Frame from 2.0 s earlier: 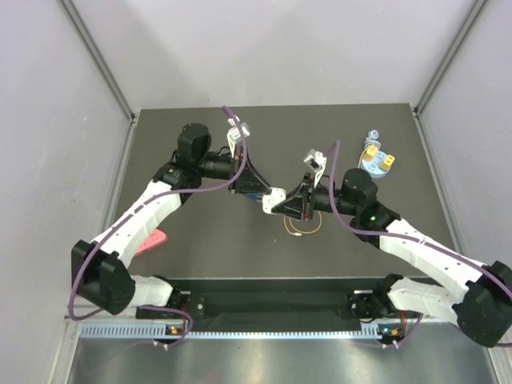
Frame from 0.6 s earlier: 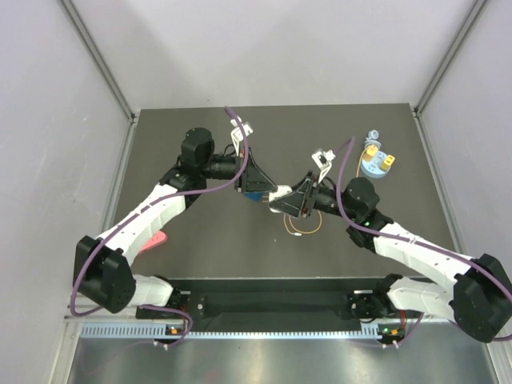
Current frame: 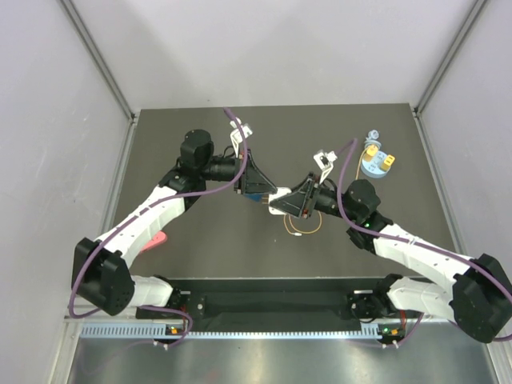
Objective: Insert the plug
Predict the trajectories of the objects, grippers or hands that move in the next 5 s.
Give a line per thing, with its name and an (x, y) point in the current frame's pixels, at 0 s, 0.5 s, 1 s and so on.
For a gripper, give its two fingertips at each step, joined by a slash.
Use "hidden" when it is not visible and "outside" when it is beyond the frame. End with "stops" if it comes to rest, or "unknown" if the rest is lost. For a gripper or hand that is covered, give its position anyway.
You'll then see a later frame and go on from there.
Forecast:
white plug adapter: (279, 201) (279, 202) (279, 204) (283, 207) (288, 210) (291, 214) (291, 216) (292, 218) (283, 229) (260, 244) (235, 248)
pink triangular power strip: (144, 237) (144, 237) (144, 237) (144, 237) (144, 237) (152, 237) (175, 236) (198, 235) (227, 226) (233, 223) (233, 223)
robot's left gripper: (276, 188)/(277, 189) (276, 189)/(276, 190) (269, 181)/(279, 183) (149, 188)/(166, 163) (113, 250)/(118, 225) (113, 258)/(115, 235) (140, 260)/(141, 240) (177, 248)/(179, 230) (213, 215)/(215, 194) (203, 196)/(205, 192) (207, 191)/(207, 191)
robot's right gripper: (270, 201)/(272, 198) (272, 199)/(272, 197) (272, 201)/(273, 200) (277, 204)/(278, 203) (280, 208)/(281, 207) (283, 211)/(284, 210) (285, 217)/(286, 215) (284, 216)/(286, 215) (283, 222)/(285, 221) (250, 250)/(252, 248) (230, 247)/(233, 245)

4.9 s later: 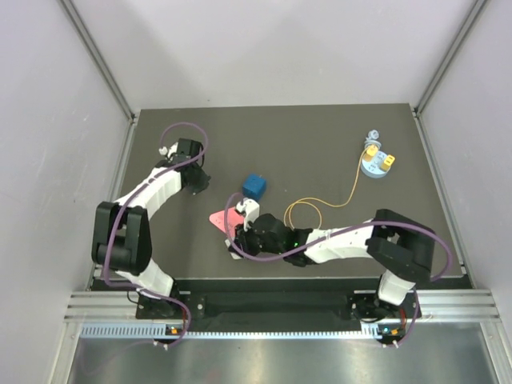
white plug adapter: (234, 249) (241, 243) hidden hidden (275, 209) (273, 208) stops
pink triangular power strip: (233, 223) (234, 219) (247, 217) (257, 218) stops
robot's left gripper: (205, 187)/(205, 187) (214, 208)/(214, 208) (233, 226)/(233, 226) (234, 221)/(234, 221) (199, 192)/(223, 183) (190, 196)/(215, 186) stops
robot's right gripper: (230, 247)/(232, 245) (242, 238)/(245, 236) (267, 215)/(271, 214) (273, 203)/(277, 203) (275, 204)/(278, 205) (271, 206)/(274, 208) stops

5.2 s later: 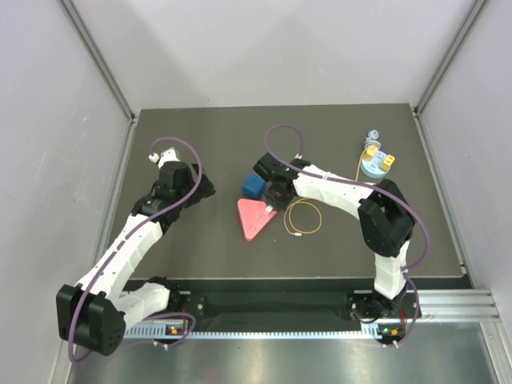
robot's left gripper: (187, 197)/(211, 186) (187, 197)/(211, 185) (187, 197)/(211, 185) (207, 202)/(224, 192) (225, 212)/(233, 206) (226, 204)/(236, 197) (237, 207)/(243, 202) (243, 207)/(245, 205) stops
robot's right gripper: (271, 205)/(274, 207) (272, 205)/(275, 207) (269, 203)/(272, 205) (268, 202)/(271, 203) (269, 200)/(272, 201) (268, 199)/(272, 200) (269, 200)/(272, 201) (269, 201)/(273, 202) (268, 202)/(271, 202) (265, 203)/(268, 204) (260, 205)/(263, 206)

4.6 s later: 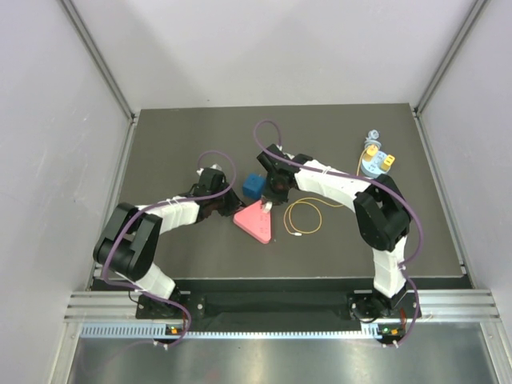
white plug adapter: (267, 206) (263, 209) (265, 210) (266, 211) (265, 212) (265, 213) (265, 214) (265, 214) (263, 215) (260, 216) (258, 217)
pink triangular power strip: (254, 222) (250, 224) (253, 226) (252, 229) (252, 230) (253, 230) (253, 230) (252, 230) (251, 230) (249, 232) (247, 233)
robot's right gripper: (264, 203)/(268, 204) (259, 206)/(262, 206) (258, 206)/(263, 207) (259, 208)/(264, 209) (259, 210)/(266, 211) (260, 211)/(267, 213) (259, 211)/(264, 212) (259, 212)/(264, 213) (258, 213)/(262, 213) (256, 214)/(259, 214) (254, 215)/(258, 215)

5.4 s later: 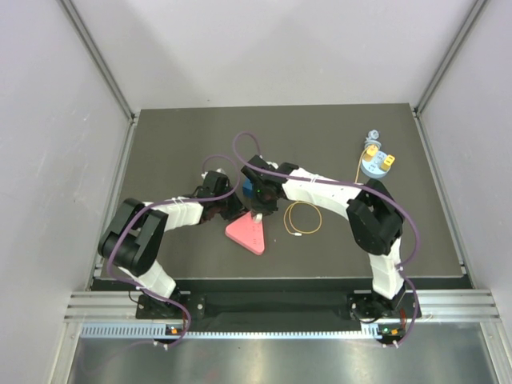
robot's left gripper: (249, 212)/(249, 212) (250, 211)/(250, 211) (229, 204)/(235, 200) (218, 215)/(227, 210) (220, 231)/(229, 226) (229, 221)/(229, 221) (231, 219)/(231, 219) (222, 223)/(230, 219) (215, 237)/(227, 231) (223, 231)/(229, 228) (230, 225)/(231, 225)

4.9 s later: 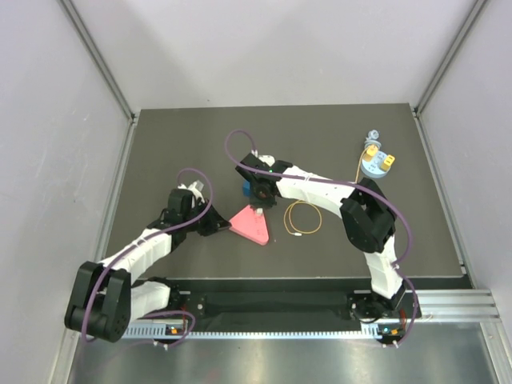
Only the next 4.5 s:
white plug adapter: (259, 211) (259, 210) (258, 210) (269, 199) (272, 189) (270, 184) (271, 187) (272, 191) (271, 199) (271, 202)
robot's left gripper: (230, 226)/(230, 225) (232, 224)/(233, 224) (230, 225)/(232, 224) (229, 202)/(237, 200) (251, 188)/(252, 191) (259, 190)/(259, 191) (259, 189)/(260, 191) (257, 187)/(258, 191) (264, 189)/(264, 192) (266, 191)/(266, 192)
robot's right gripper: (255, 209)/(259, 209) (253, 207)/(256, 207) (255, 207)/(258, 207) (268, 201)/(271, 200) (262, 189)/(263, 188) (260, 185)/(261, 184) (263, 185)/(264, 184) (264, 194)/(265, 193) (261, 204)/(262, 203) (259, 203)/(262, 200)

